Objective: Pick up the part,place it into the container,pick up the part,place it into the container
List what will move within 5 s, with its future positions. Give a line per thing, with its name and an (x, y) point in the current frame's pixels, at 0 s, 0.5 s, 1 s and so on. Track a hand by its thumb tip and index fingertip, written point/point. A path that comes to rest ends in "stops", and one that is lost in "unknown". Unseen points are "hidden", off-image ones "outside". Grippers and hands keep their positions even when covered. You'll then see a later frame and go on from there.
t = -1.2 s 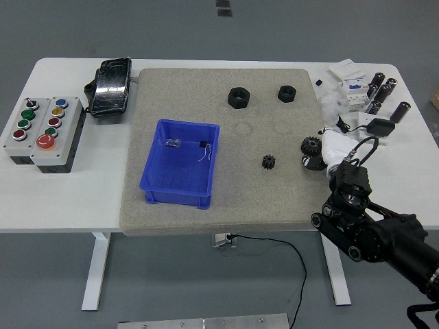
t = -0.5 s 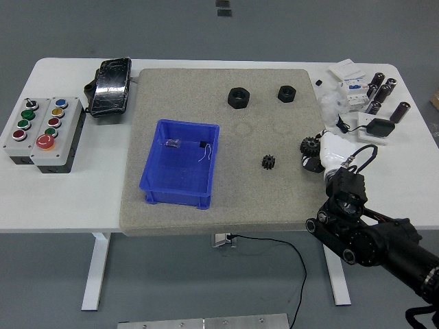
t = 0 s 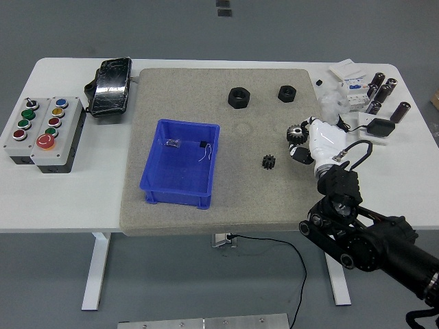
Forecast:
large black gear: (297, 134) hidden (272, 146) (272, 146) (272, 146) (271, 147) (263, 141) (236, 137) (169, 158) (180, 182) (209, 190)
blue plastic bin: (181, 163) (181, 163) (181, 163) (181, 163) (181, 163) (181, 163) (181, 163) (181, 163) (181, 163) (183, 164) (191, 169)
white and black robot hand: (291, 145)/(302, 125) (243, 128)/(244, 117) (251, 146)/(264, 112) (258, 156)/(278, 122) (260, 153)/(278, 135) (261, 151)/(277, 138) (254, 146)/(269, 132) (228, 143)/(242, 127) (165, 163)/(173, 141) (182, 162)/(183, 141) (252, 145)/(258, 129)

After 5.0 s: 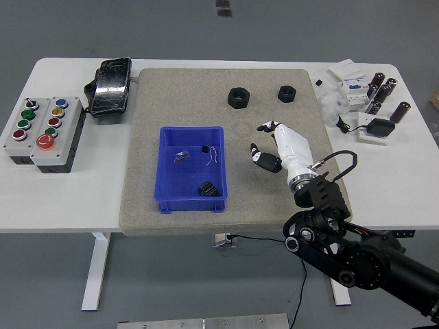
small black gear: hidden (269, 162) (268, 161) (262, 152) (241, 142) (205, 177) (206, 181) stops
white and black robot hand: (252, 145)/(258, 129) (263, 166)/(269, 147) (262, 165)/(267, 150) (257, 156)/(259, 143) (236, 144)/(236, 128) (201, 156)/(197, 140) (235, 135)/(235, 117) (313, 120)/(318, 104) (395, 113)/(400, 101) (414, 114)/(420, 103) (418, 107)/(423, 96)

